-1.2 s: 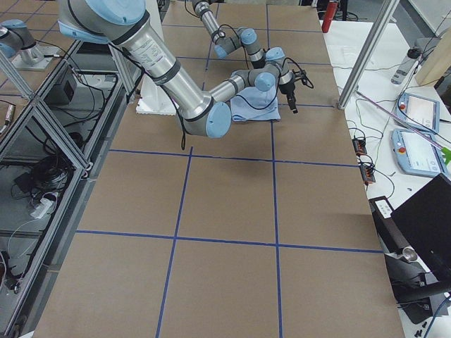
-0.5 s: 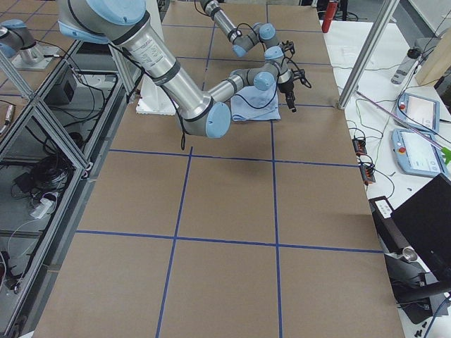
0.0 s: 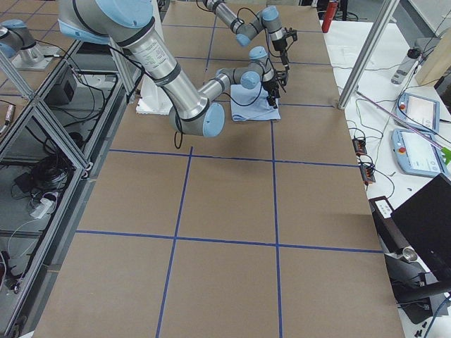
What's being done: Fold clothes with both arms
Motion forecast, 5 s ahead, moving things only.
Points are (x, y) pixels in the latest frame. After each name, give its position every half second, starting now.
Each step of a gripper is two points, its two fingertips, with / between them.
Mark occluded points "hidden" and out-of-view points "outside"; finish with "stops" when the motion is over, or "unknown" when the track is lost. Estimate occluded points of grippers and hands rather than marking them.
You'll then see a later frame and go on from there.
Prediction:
robot's left gripper: (287, 65)/(288, 71) (287, 62)/(287, 69) (286, 62)/(286, 68) (285, 61)/(285, 68) (285, 61)/(285, 67) (283, 60)/(283, 66) (280, 43)/(276, 50) (281, 16)/(274, 23) (266, 7)/(261, 13) outside/(253, 5) outside/(247, 2)
robot's right gripper: (281, 97)/(278, 108) (273, 106)/(272, 112) (274, 109)/(273, 112) (277, 110)/(277, 110) (282, 114)/(282, 115) (288, 111)/(287, 116) (291, 116)/(294, 130) (281, 157)/(288, 176) (246, 206)/(247, 229) (234, 219)/(232, 244) (234, 219)/(231, 244)

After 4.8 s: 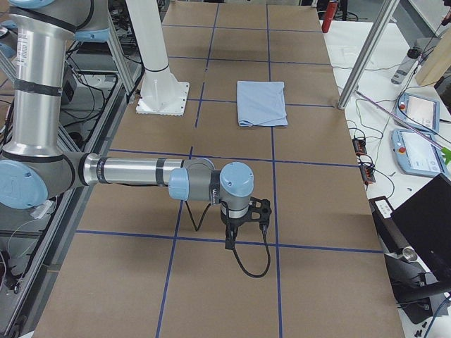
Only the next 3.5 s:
robot's right gripper: (233, 220)/(231, 244) (234, 219)/(231, 244) (233, 220)/(230, 245) (233, 219)/(231, 243) (234, 218)/(231, 243) (235, 217)/(233, 242) (235, 214)/(234, 239) (235, 210)/(234, 234)

